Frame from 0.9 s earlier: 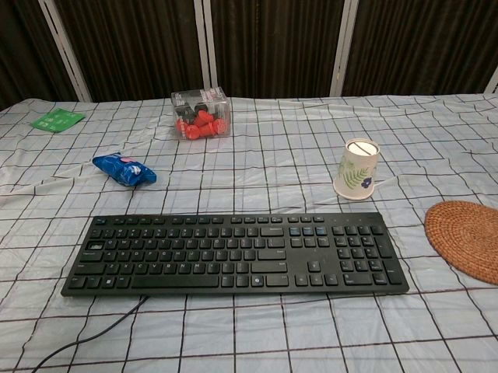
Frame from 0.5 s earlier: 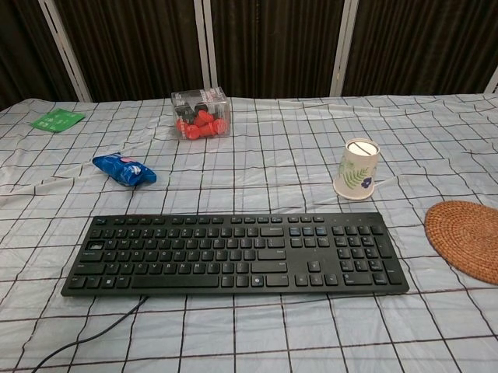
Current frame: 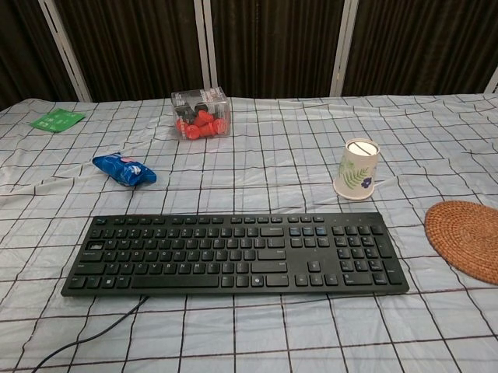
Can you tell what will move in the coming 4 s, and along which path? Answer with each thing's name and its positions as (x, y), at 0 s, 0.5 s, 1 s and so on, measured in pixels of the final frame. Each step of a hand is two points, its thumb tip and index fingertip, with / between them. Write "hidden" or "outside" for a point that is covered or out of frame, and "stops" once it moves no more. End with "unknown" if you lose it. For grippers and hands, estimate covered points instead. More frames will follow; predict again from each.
robot hand: outside outside (470, 231)/(420, 180) (410, 264)/(368, 218) (406, 281)/(370, 240) (410, 284)/(378, 247) (409, 284)/(378, 249) (406, 284)/(377, 249) (432, 194)/(402, 114)

